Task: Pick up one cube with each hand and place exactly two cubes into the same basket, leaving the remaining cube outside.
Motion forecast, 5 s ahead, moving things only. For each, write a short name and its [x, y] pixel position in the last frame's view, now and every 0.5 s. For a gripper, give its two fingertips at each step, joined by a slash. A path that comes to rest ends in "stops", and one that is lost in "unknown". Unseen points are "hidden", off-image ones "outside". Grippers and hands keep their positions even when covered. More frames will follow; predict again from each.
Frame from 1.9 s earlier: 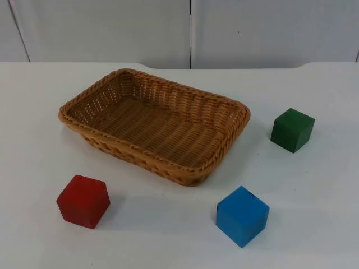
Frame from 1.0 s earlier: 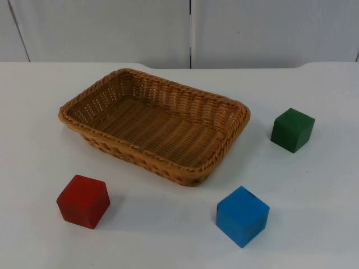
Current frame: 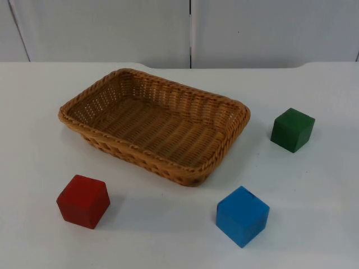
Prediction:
robot's left gripper: outside outside outside outside outside outside outside/[2, 85] outside/[49, 115] [22, 143]/[73, 151] [48, 166]/[97, 174] [52, 183]/[100, 192]
robot's right gripper: outside outside outside outside outside outside [313, 48]/[349, 33] [298, 87]/[329, 69] [291, 106]/[321, 89] [282, 126]/[310, 109] [279, 138]/[307, 120]

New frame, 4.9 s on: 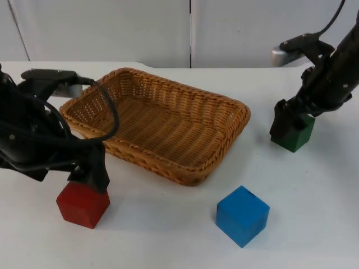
red cube: [83, 202] [83, 202] [83, 202] [75, 200] [68, 141] [63, 117] [58, 95] [59, 78] [76, 70] [93, 62] [105, 69]
green cube: [293, 130] [293, 130] [293, 130] [293, 128] [309, 37] [317, 17] [322, 1] [307, 4] [262, 24] [218, 45] [198, 71]
robot's left gripper: [51, 177]/[99, 185] [53, 196]/[100, 205] [53, 199]/[100, 207] [64, 203]/[91, 207] [60, 151]/[88, 155] [47, 100]/[77, 104] [47, 98]/[77, 102] [44, 78]/[74, 82] [57, 50]/[87, 53] [83, 52]/[109, 55] [102, 67]/[125, 71]
robot's right gripper: [280, 135]/[307, 118] [278, 149]/[306, 131] [278, 150]/[306, 133] [286, 142]/[301, 132] [301, 61]/[318, 51] [318, 12]/[338, 1] [317, 11]/[337, 1] [307, 7]/[327, 0] [268, 6]/outside [210, 52]/[229, 42] [191, 96]/[209, 85]

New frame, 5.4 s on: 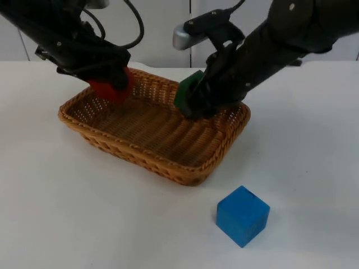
red cube: [111, 81] [121, 99] [124, 111] [134, 116] stops
green cube: [195, 95] [188, 118] [188, 120] [179, 124] stops
robot's left gripper: [104, 81]/[125, 83] [115, 98]/[134, 101] [117, 114]/[136, 116] [118, 114]/[139, 116] [107, 66]/[135, 70] [86, 6]/[119, 10] outside outside outside [0, 6]/[47, 13] outside
robot's right gripper: [187, 113]/[205, 102] [178, 137]/[196, 125] [178, 137]/[196, 125] [177, 139]/[197, 126] [169, 83]/[195, 68] [171, 6]/outside outside outside outside [229, 32]/[260, 16] [261, 38]/[294, 19]

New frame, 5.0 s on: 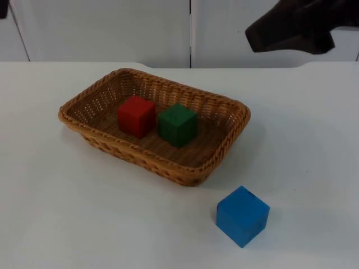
robot's right gripper: [261, 38]/[294, 19] [289, 21]/[323, 3] [339, 12]/outside outside outside outside outside outside outside outside outside

